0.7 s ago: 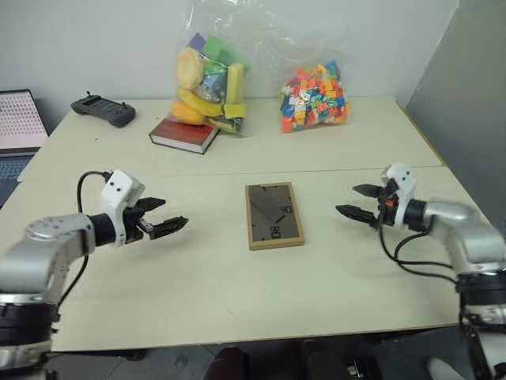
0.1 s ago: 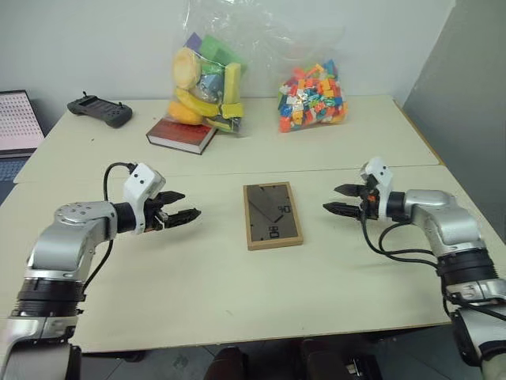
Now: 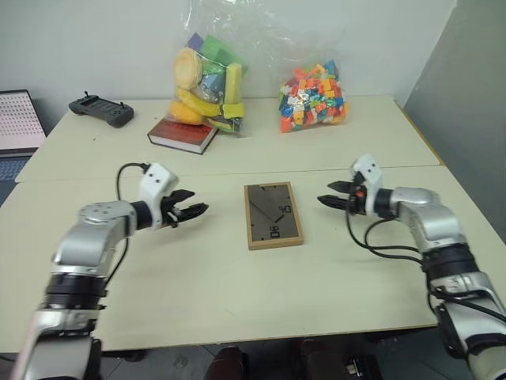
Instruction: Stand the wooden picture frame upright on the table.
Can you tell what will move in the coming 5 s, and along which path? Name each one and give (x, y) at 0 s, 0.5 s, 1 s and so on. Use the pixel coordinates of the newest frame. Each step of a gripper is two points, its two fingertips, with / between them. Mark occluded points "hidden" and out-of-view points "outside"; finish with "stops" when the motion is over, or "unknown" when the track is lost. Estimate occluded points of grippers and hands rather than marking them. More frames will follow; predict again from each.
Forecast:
wooden picture frame: (273, 215) (267, 225) (262, 235) (258, 242) (251, 246) (245, 250) (242, 244) (243, 225) (243, 206) (247, 202) (246, 208)
left gripper: (195, 193)/(209, 206) (196, 226)/(206, 233) (198, 259)/(203, 261) (199, 290)/(198, 284) (222, 284)/(223, 277) (245, 278)/(248, 270) (253, 270)/(255, 263) (249, 255)/(251, 248) (244, 239)/(247, 233) (245, 236)/(248, 231) (241, 241)/(244, 236)
right gripper: (327, 185)/(317, 198) (317, 202)/(311, 210) (308, 218)/(305, 223) (303, 232)/(302, 234) (289, 232)/(288, 233) (274, 231)/(274, 233) (265, 222)/(263, 227) (253, 198)/(247, 214) (240, 174)/(232, 200) (247, 182)/(240, 219) (312, 154)/(302, 192)

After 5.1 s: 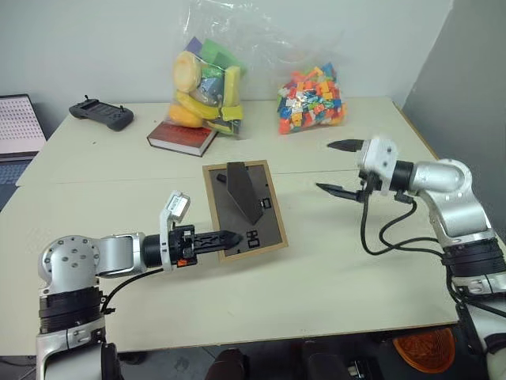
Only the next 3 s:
wooden picture frame: (245, 209) (261, 214) (265, 217) (258, 197) (252, 188) stops
left gripper: (240, 241)/(243, 237) (252, 247)/(255, 243) (255, 250)/(258, 247) (209, 223)/(227, 224) (203, 215)/(230, 226) (204, 210)/(234, 228) (184, 203)/(211, 220)
right gripper: (327, 145)/(315, 184) (284, 160)/(287, 196) (270, 180)/(276, 198) (271, 179)/(273, 200) (262, 193)/(260, 206) (270, 208)/(263, 218) (316, 212)/(304, 234)

